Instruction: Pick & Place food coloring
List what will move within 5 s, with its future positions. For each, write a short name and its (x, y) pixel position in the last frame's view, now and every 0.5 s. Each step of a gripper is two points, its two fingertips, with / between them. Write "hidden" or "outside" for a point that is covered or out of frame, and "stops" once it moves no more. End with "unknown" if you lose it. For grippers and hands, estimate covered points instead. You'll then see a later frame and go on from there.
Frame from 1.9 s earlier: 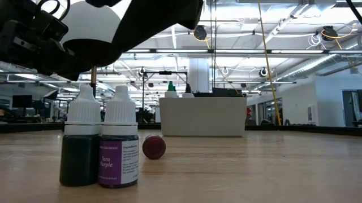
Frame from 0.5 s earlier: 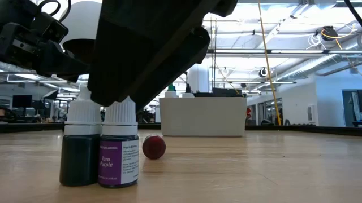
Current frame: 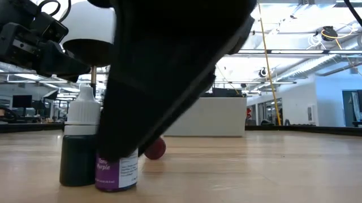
purple food coloring bottle: (117, 140) (117, 140) (113, 142) (145, 111) (159, 74) (173, 37) (187, 8) (202, 10) (217, 12) (229, 17) (231, 36)
dark green food coloring bottle: (81, 138) (81, 138) (66, 139) stops
robot's left gripper: (92, 69)/(90, 68) (92, 69)/(90, 68) (92, 69)/(90, 68) (91, 71)/(89, 70) (91, 72)/(89, 71) (91, 72)/(89, 71) (91, 72)/(89, 71) (95, 74)/(93, 73) (96, 74)/(95, 74) (97, 77)/(96, 76) (96, 78)/(95, 78)
robot's right gripper: (108, 101)/(130, 115) (97, 94)/(121, 110) (86, 85)/(99, 96) (122, 54)/(128, 66) outside outside outside/(178, 4) (201, 35)/(201, 40) (206, 16)/(204, 21) outside/(222, 5) (231, 30)/(230, 33)

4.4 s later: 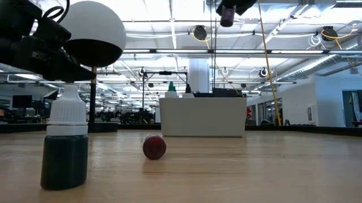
purple food coloring bottle: (228, 13) (231, 32) (233, 51) (234, 69) (228, 83) (223, 95) hidden hidden hidden hidden hidden
robot's left gripper: (97, 76)/(96, 75) (96, 79)/(95, 78) (96, 79)/(95, 78) (98, 75)/(97, 74) (99, 71)/(97, 71) stops
robot's right gripper: outside/(218, 4) (229, 21)/(228, 24) (234, 53)/(234, 56) (228, 62)/(228, 63) (220, 66)/(220, 67) (221, 93)/(221, 93) (222, 98)/(222, 98) (224, 105)/(224, 105) (224, 109)/(224, 109) stops

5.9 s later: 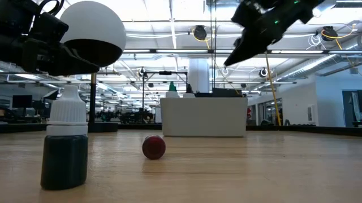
robot's left gripper: (101, 69)/(100, 69) (101, 66)/(100, 66) (102, 63)/(101, 62) (102, 59)/(102, 58) (102, 65)/(101, 64) (101, 68)/(100, 68) (101, 68)/(100, 68) (99, 62)/(97, 61) (124, 23)/(124, 23) outside outside
robot's right gripper: (227, 59)/(225, 61) (256, 30)/(256, 30) (278, 26)/(278, 26) (284, 27)/(284, 27) (285, 30)/(285, 30) (284, 39)/(284, 39) (282, 42)/(282, 42) (280, 44)/(280, 44) (280, 42)/(280, 42) stops

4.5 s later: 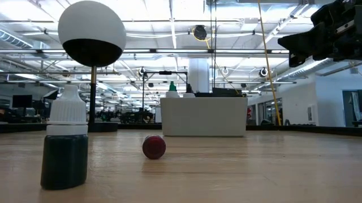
dark green food coloring bottle: (66, 139) (66, 139) (66, 139) (66, 139) (66, 139) (66, 139) (66, 139) (55, 138) (87, 29) (94, 5) (86, 12)
robot's left gripper: outside outside (147, 6)/outside (124, 72)/(58, 35) (112, 113)/(40, 93) (112, 140)/(43, 136) (107, 142)/(40, 138) (83, 138)/(60, 135) (112, 32)/(96, 20) (114, 12)/outside (103, 23)/(89, 14)

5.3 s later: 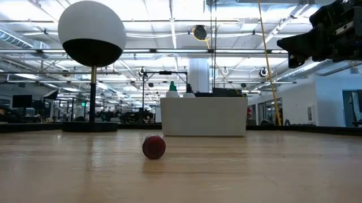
dark green food coloring bottle: hidden (90, 1) (75, 38) (71, 55) (81, 58) (109, 55) (151, 57) (193, 59) (216, 70) (228, 86) hidden
robot's left gripper: outside (102, 1)/outside (88, 40)/(81, 33) (82, 65)/(75, 60) (85, 65)/(80, 60) (123, 47)/(122, 42) (175, 31)/(175, 27) (203, 49)/(205, 47) (226, 73)/(228, 72) (233, 87)/(234, 87) (235, 97)/(237, 98)
robot's right gripper: (279, 42)/(279, 42) (279, 42)/(279, 42) (279, 42)/(279, 42) (279, 43)/(279, 43) (279, 42)/(279, 42) (276, 45)/(276, 45) (275, 50)/(275, 50) (271, 48)/(271, 48) (271, 53)/(271, 53) stops

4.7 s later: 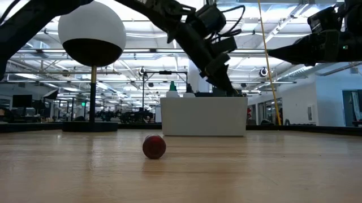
robot's left gripper: (233, 93)/(234, 94) (235, 97)/(237, 98) (234, 108)/(235, 109) (234, 110)/(235, 111) (234, 110)/(235, 111) (231, 110)/(232, 112) (232, 110)/(233, 111) (232, 106)/(234, 109) (204, 29)/(203, 29) (137, 11)/(137, 11) (110, 8)/(110, 8)

